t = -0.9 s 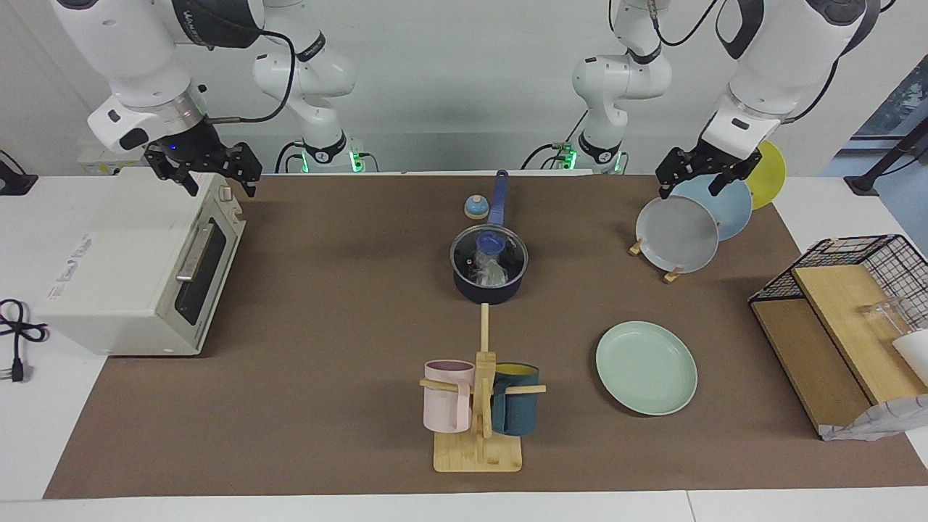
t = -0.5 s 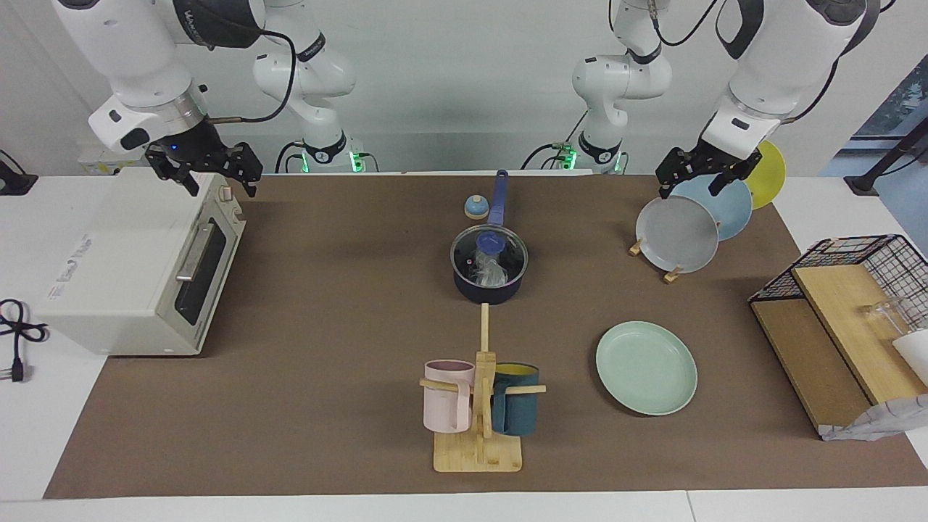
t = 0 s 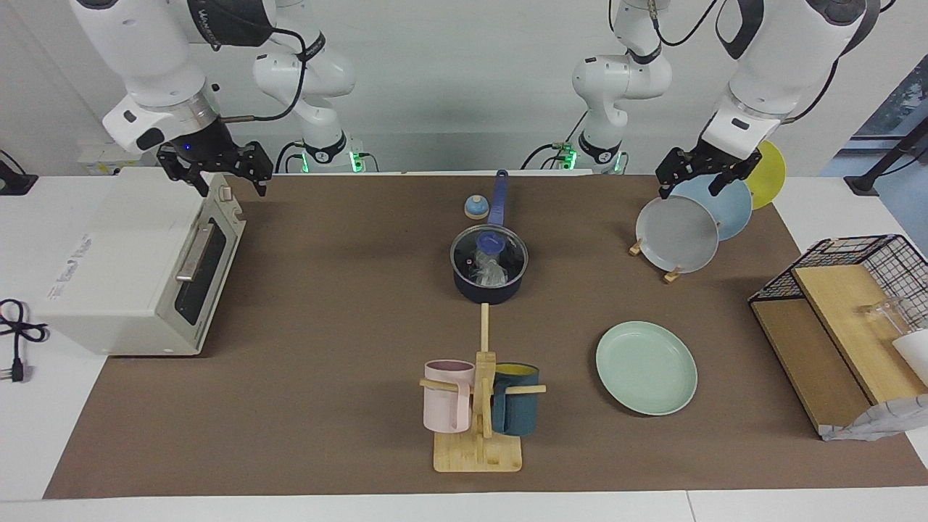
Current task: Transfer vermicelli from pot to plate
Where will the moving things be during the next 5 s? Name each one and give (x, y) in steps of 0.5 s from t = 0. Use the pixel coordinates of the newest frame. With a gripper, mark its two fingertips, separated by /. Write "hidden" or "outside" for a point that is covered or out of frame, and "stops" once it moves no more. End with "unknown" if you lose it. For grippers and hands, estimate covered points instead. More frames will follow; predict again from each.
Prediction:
glass lid with blue knob: (489, 257) (489, 257) (489, 257) (489, 257) (489, 257) (489, 257) (490, 257) (490, 256) (471, 254) (387, 277) (319, 296)
robot's left gripper: (666, 195)/(712, 192) (666, 195)/(712, 192) (666, 195)/(712, 192) (666, 195)/(712, 192) (666, 195)/(712, 192) (665, 195)/(711, 192) (666, 195)/(712, 192) (667, 196)/(713, 193) (667, 196)/(713, 193) (645, 196)/(692, 195) (541, 222)/(586, 225)
robot's right gripper: (208, 193)/(261, 193) (307, 188)/(358, 190) (419, 209)/(465, 215) (464, 219)/(507, 223) (468, 230)/(508, 232) (471, 239)/(511, 241) (476, 243)/(507, 244) (478, 244)/(506, 244) (463, 240)/(492, 240) (369, 262)/(401, 260) (293, 286)/(324, 283)

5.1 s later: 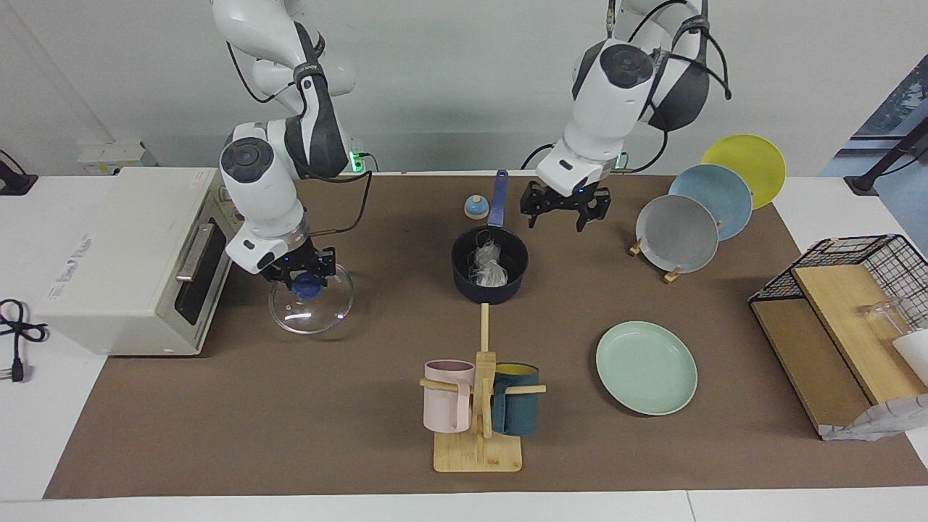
white vermicelli bundle: (490, 267) (490, 267) (490, 267) (490, 267) (489, 268) (500, 255) (565, 254) (640, 296) (646, 354) (645, 363) (645, 364)
robot's left gripper: (529, 228)/(573, 231) (483, 261)/(522, 266) (474, 260)/(512, 264) (469, 266)/(505, 269) (481, 271)/(491, 272) (490, 254)/(498, 255) (555, 227)/(564, 228) (650, 284)/(659, 285) (647, 348)/(656, 349) (641, 349)/(667, 353) (665, 270)/(712, 272)
robot's right gripper: (294, 288)/(324, 284) (296, 294)/(324, 291) (281, 284)/(323, 281) (242, 222)/(292, 221) (219, 187)/(272, 187) (206, 190)/(260, 192) stops

